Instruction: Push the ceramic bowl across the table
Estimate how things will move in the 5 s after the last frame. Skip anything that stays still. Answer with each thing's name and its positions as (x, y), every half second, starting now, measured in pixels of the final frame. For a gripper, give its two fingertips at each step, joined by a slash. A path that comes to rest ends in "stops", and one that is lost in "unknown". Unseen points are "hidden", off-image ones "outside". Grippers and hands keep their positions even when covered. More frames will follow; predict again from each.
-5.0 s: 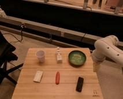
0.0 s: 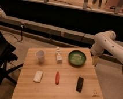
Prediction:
robot's right gripper: (94, 65)/(91, 53) (93, 64)/(91, 52) (94, 64)/(91, 52) (94, 63)/(91, 51) (93, 62)/(90, 51) (94, 62)/(90, 51) (94, 62)/(90, 51) (94, 62)/(90, 51) (93, 62)/(90, 51) (93, 62)/(90, 51) (93, 61)/(90, 53)

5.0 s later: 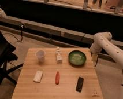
robot's right gripper: (93, 61)/(90, 53) (92, 61)/(90, 54) (91, 58)/(90, 57) (90, 59)/(90, 57) (90, 59)/(89, 58) (89, 59)/(89, 58) (89, 60)/(88, 58) (88, 60)/(88, 59) (87, 60)/(87, 59) (87, 60)/(86, 59) (86, 61)/(86, 60)

